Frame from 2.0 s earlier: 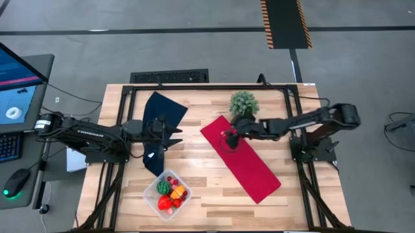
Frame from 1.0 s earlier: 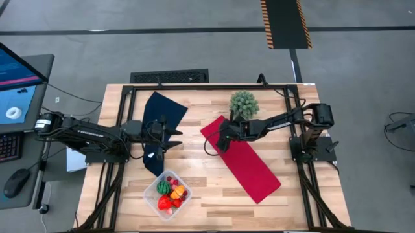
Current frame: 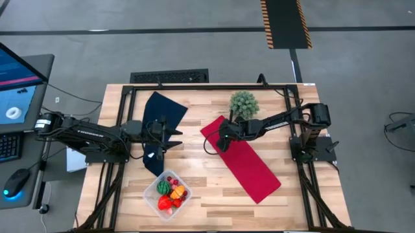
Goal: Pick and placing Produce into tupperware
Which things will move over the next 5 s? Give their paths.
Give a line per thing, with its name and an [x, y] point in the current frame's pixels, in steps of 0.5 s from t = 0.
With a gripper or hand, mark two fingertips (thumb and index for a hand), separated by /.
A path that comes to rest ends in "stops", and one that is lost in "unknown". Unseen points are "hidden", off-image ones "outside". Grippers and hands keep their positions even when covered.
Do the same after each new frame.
small pink toy fruit: hidden hidden [204, 159] [197, 177] [191, 184] [189, 188] [187, 191] [185, 195] stops
robot's left gripper: [183, 134]/[183, 142] [183, 133]/[183, 142] [182, 132]/[182, 140] [181, 135]/[180, 143] [169, 133]/[168, 142] [166, 133]/[164, 142] [165, 133]/[164, 142] [163, 140]/[159, 149] stops
robot's right gripper: [221, 136]/[225, 131] [219, 135]/[220, 133] [204, 157]/[205, 154] [198, 182]/[197, 178] [196, 182]/[195, 179] [178, 189]/[178, 184] [176, 195]/[175, 183] [182, 191]/[177, 176] [213, 175]/[208, 156] [256, 172]/[250, 154] [257, 168]/[252, 152]

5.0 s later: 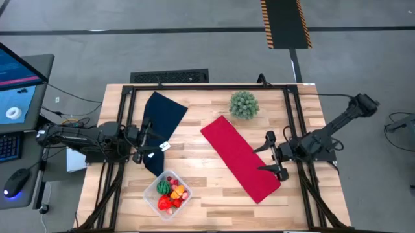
robot's left gripper: [165, 139]/[162, 148] [163, 146]/[159, 155] [165, 141]/[162, 150] [160, 136]/[157, 145] [160, 138]/[157, 147] [163, 139]/[160, 147] [164, 129]/[163, 137] stops
robot's right gripper: [257, 168]/[252, 152] [253, 161]/[250, 147] [260, 160]/[256, 146] [266, 155]/[262, 142] [264, 155]/[260, 141] [261, 154]/[258, 140] stops

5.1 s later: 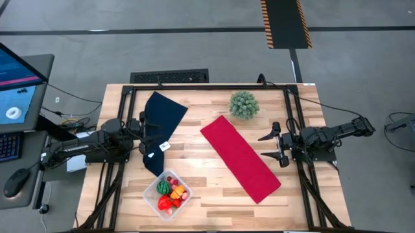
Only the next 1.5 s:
human hand: outside [13, 203]/[1, 201] [17, 198]/[7, 191] [22, 193]/[14, 181]

